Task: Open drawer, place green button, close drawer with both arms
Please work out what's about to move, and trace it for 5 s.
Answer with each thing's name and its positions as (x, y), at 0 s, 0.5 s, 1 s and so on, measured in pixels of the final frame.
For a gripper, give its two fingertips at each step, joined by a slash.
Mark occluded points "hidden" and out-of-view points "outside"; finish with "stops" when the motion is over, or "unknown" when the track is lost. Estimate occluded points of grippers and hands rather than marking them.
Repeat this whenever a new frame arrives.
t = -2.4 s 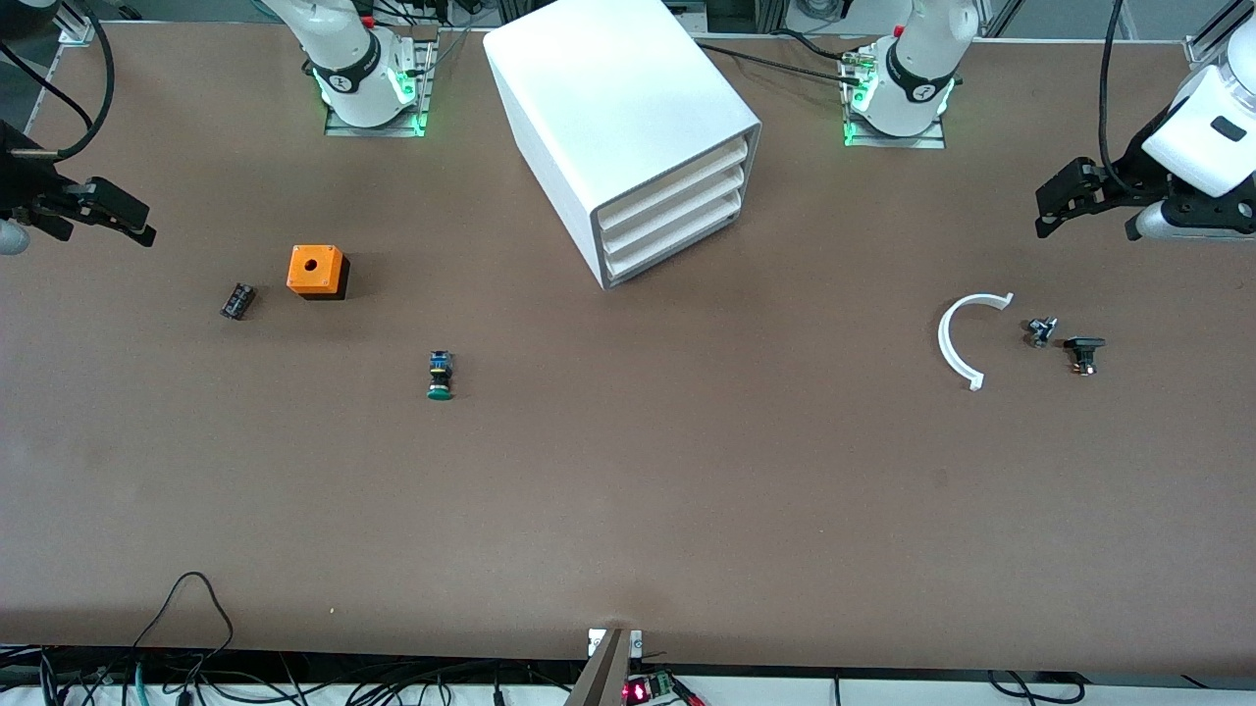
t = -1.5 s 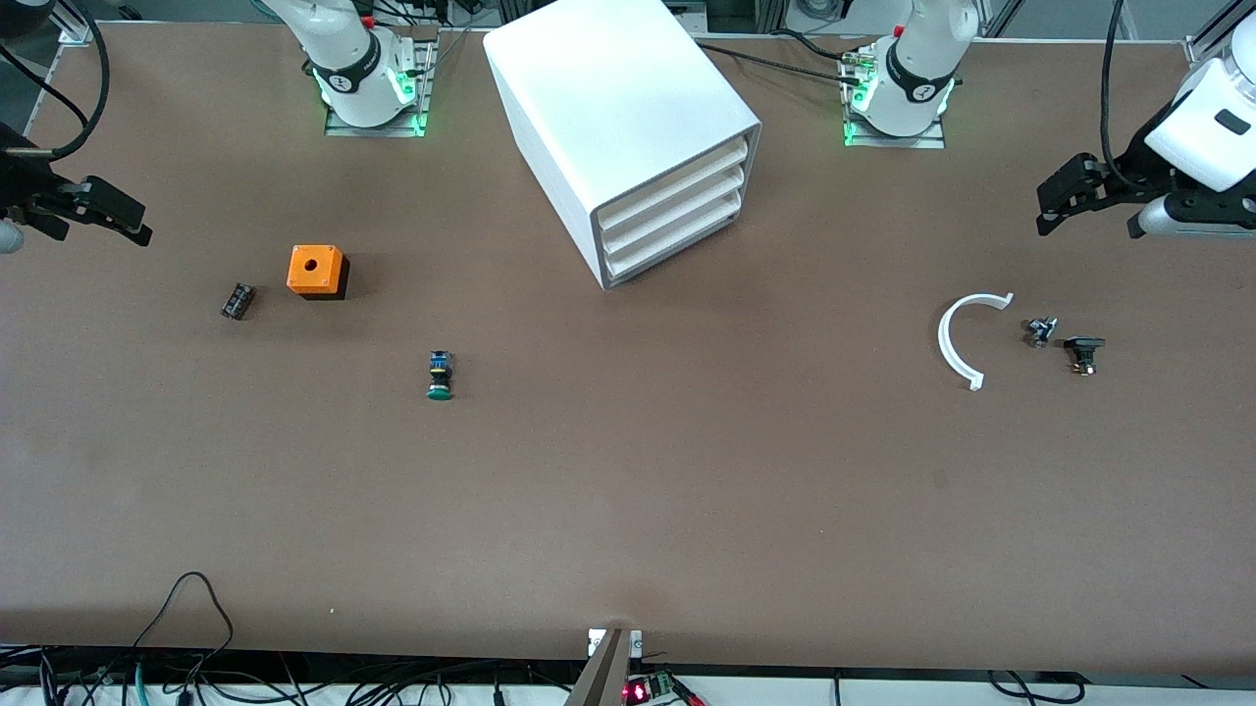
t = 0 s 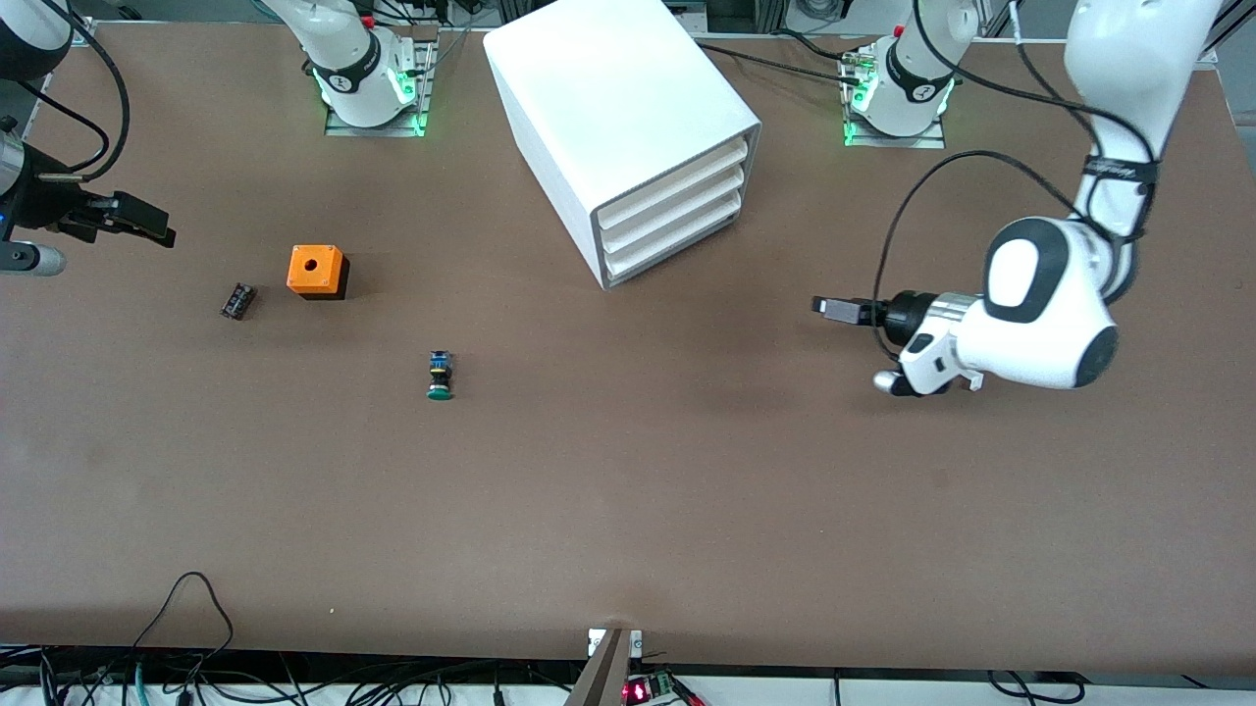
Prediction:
green push button: (440, 375) (440, 375) (440, 375) (440, 375) (440, 375) (440, 375) (440, 375) (440, 375) (439, 377) (433, 396) (445, 410)
white drawer: (636, 194) (636, 194) (636, 194) (649, 207) (676, 237) (706, 274) stops
robot's left gripper: (813, 302)/(851, 304) (724, 270)/(749, 277) (687, 234)/(710, 242) (688, 218)/(701, 223) (743, 294)/(749, 296) (769, 319)/(787, 323) (889, 334)/(923, 349) (1020, 244)/(1088, 267) (1056, 227)/(1138, 239) (1059, 230)/(1140, 240) (1079, 231)/(1161, 239)
robot's right gripper: (97, 236)/(169, 240) (113, 244)/(183, 248) (221, 303)/(285, 301) (296, 339)/(356, 336) (369, 373)/(424, 366) (404, 377)/(456, 368) (408, 372)/(457, 363) (411, 368)/(455, 360) (427, 367)/(444, 364) (422, 391)/(440, 387) (433, 404)/(454, 398)

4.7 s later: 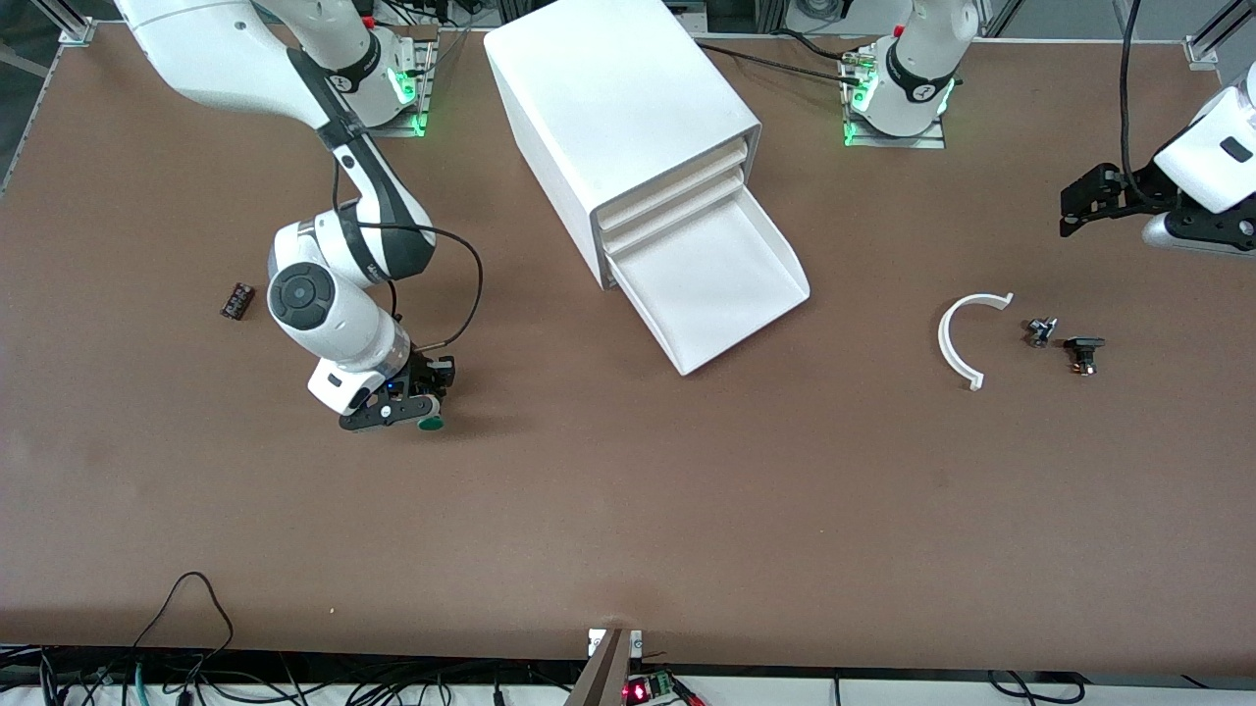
green push button: (432, 402) (473, 400) (576, 357) (671, 295) (691, 280) (712, 279) (706, 286) (699, 293) stops
robot's left gripper: (1064, 230)/(1146, 240) (1078, 231)/(1160, 239) (1073, 231)/(1155, 240) (1072, 231)/(1154, 240) (1072, 231)/(1153, 241) (1072, 231)/(1153, 241) (1072, 233)/(1154, 242) (1074, 234)/(1156, 243) (1065, 247)/(1144, 256) (913, 319)/(977, 321) (824, 338)/(875, 331)
robot's right gripper: (420, 395)/(439, 391) (457, 399)/(478, 392) (570, 359)/(587, 342) (647, 302)/(653, 285) (669, 300)/(667, 283) (695, 301)/(690, 285) (693, 298)/(687, 283) (695, 301)/(685, 270) (674, 329)/(674, 275) (467, 408)/(514, 346) (351, 403)/(428, 383)

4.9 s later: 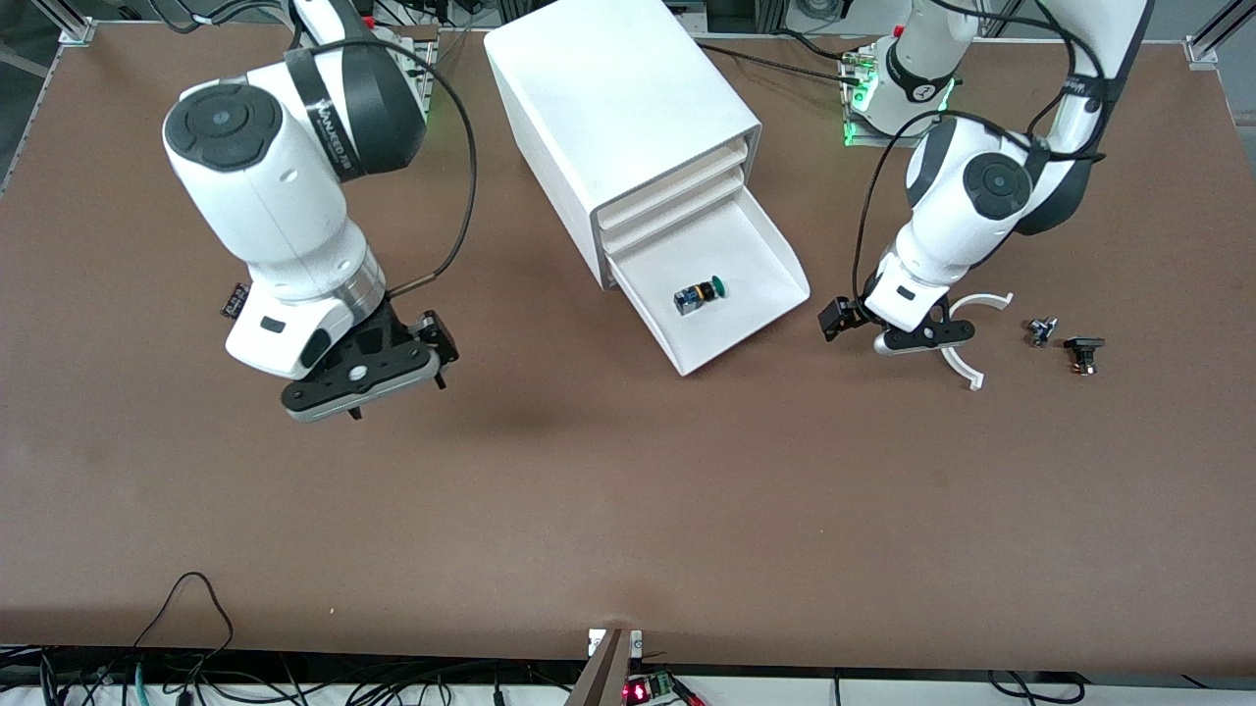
green push button: (699, 294) (698, 293) (697, 293) (696, 291) (672, 259) hidden hidden hidden hidden hidden hidden
white drawer: (704, 277) (703, 276) (702, 275) (700, 272) (675, 240) (645, 205) (636, 194) stops
robot's left gripper: (828, 336)/(879, 329) (770, 339)/(813, 324) (759, 336)/(800, 318) (755, 334)/(796, 315) (725, 303)/(767, 286) (696, 254)/(742, 242) (696, 240)/(743, 229) (713, 249)/(761, 235) (825, 305)/(878, 286) (992, 254)/(1063, 238) (1039, 239)/(1117, 232)
robot's right gripper: (357, 410)/(434, 384) (245, 360)/(321, 365) (155, 296)/(231, 318) (79, 260)/(152, 289) (43, 267)/(119, 284) (69, 235)/(144, 248) (80, 237)/(153, 249) stops

